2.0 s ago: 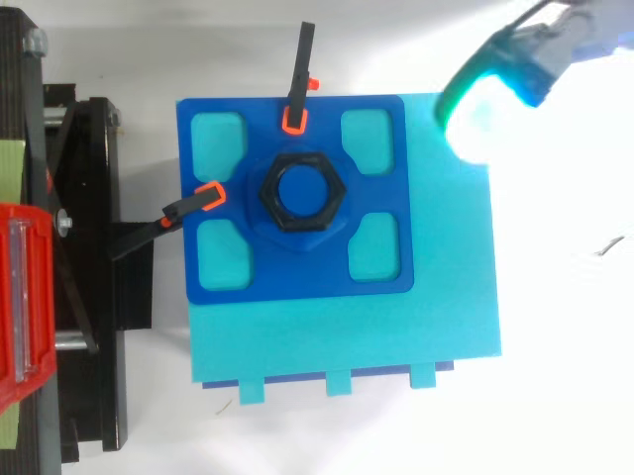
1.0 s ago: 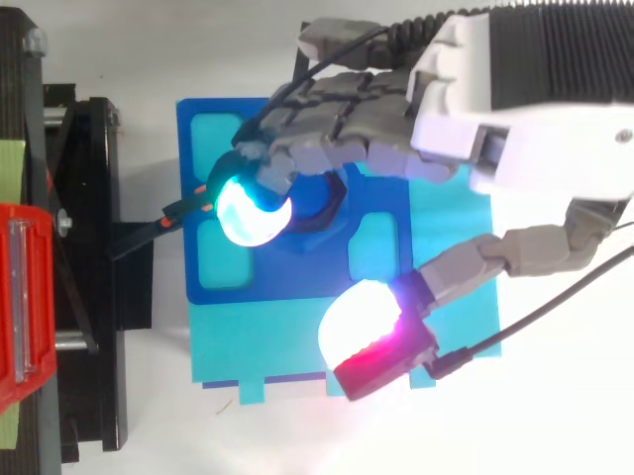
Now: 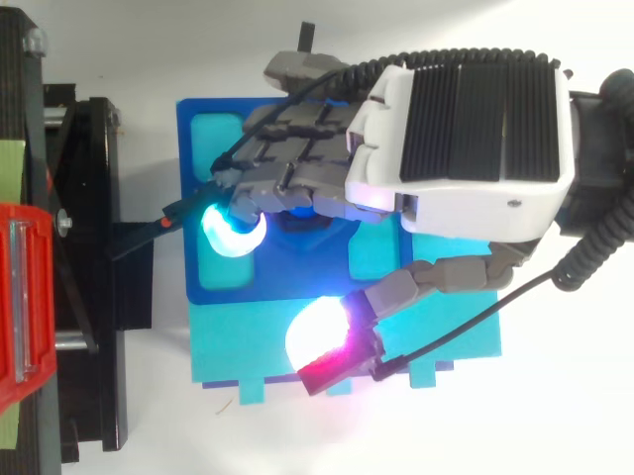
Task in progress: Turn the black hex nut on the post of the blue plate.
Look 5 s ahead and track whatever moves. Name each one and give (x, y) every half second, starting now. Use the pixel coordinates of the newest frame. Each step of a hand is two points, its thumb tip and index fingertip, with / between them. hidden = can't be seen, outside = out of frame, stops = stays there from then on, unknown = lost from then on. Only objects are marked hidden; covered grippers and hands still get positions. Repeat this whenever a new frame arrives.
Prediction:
robot hand: (308, 349)/(230, 235) (325, 308)/(245, 207) (347, 237)/(270, 136) (328, 241)/(239, 132) (307, 282)/(220, 174) (307, 324)/(226, 217) (320, 321)/(239, 222) (325, 302)/(242, 210) (335, 261)/(249, 166) (331, 249)/(240, 151) (323, 246)/(226, 146)

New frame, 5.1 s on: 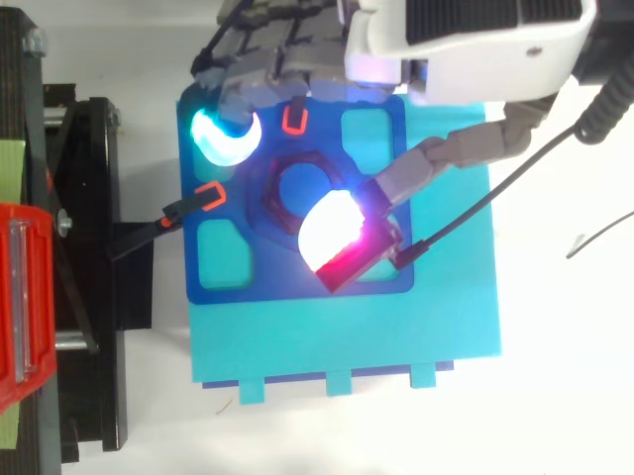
robot hand: (321, 245)/(223, 144) (295, 311)/(208, 200) (305, 318)/(223, 210) (315, 315)/(238, 212) (328, 274)/(247, 176) (339, 239)/(255, 146) (326, 252)/(239, 154) (308, 293)/(223, 188) (307, 315)/(226, 210) (313, 324)/(235, 221) (321, 303)/(238, 205)

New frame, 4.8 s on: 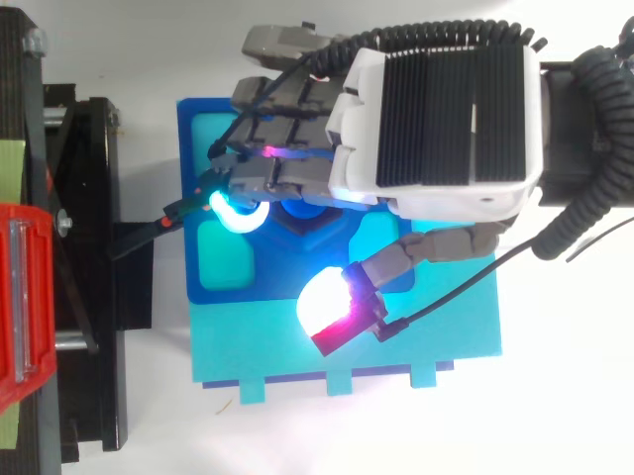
robot hand: (318, 313)/(238, 213) (325, 288)/(238, 194) (336, 256)/(247, 158) (332, 233)/(242, 141) (321, 255)/(231, 157) (307, 289)/(221, 186) (310, 313)/(229, 208) (319, 307)/(238, 206) (327, 281)/(241, 183) (340, 232)/(260, 140) (317, 265)/(241, 164)

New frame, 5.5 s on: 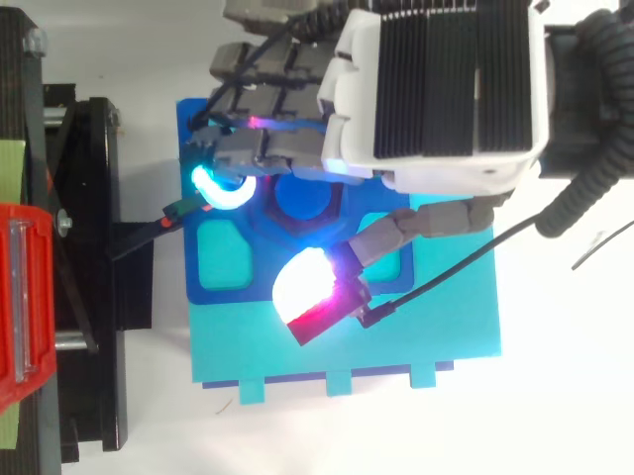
robot hand: (295, 298)/(222, 188) (297, 309)/(228, 199) (299, 319)/(233, 210) (306, 306)/(239, 199) (315, 278)/(244, 174) (322, 252)/(249, 151) (310, 265)/(235, 158) (297, 295)/(225, 183) (298, 302)/(229, 190) (305, 294)/(234, 185) (312, 287)/(240, 180)

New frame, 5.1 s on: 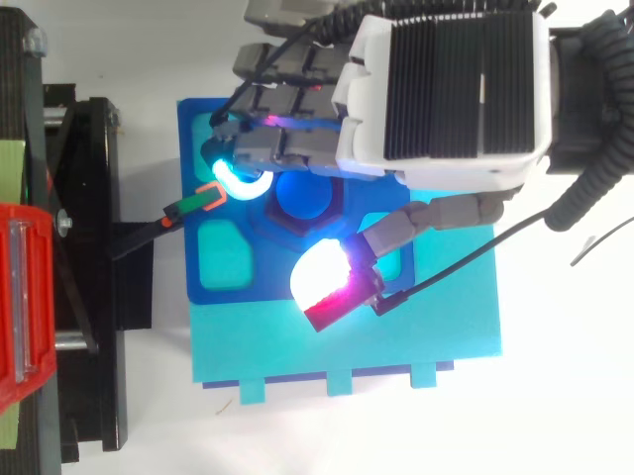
robot hand: (313, 286)/(241, 179) (313, 284)/(242, 177) (304, 311)/(234, 196) (293, 335)/(223, 221) (304, 345)/(236, 236) (310, 343)/(241, 237) (312, 332)/(241, 229) (311, 321)/(241, 220) (319, 305)/(240, 212) (327, 286)/(240, 208) (329, 269)/(240, 205)

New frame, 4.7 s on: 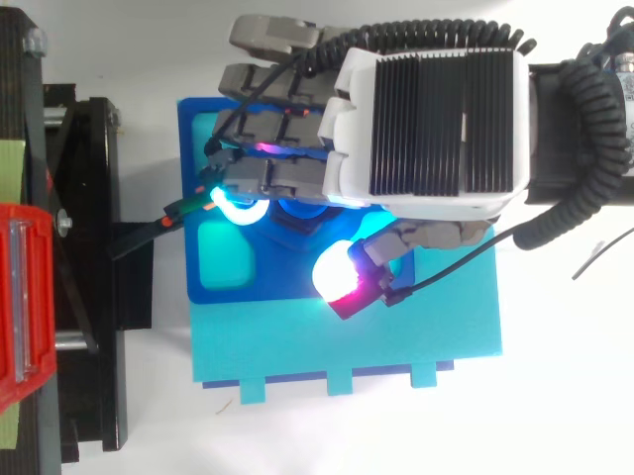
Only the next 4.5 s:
robot hand: (331, 278)/(240, 206) (328, 263)/(239, 205) (329, 255)/(238, 205) (329, 253)/(239, 205) (329, 253)/(240, 205) (328, 252)/(239, 205) (322, 271)/(224, 211) (314, 295)/(206, 219) (384, 295)/(263, 199) (506, 279)/(372, 159)

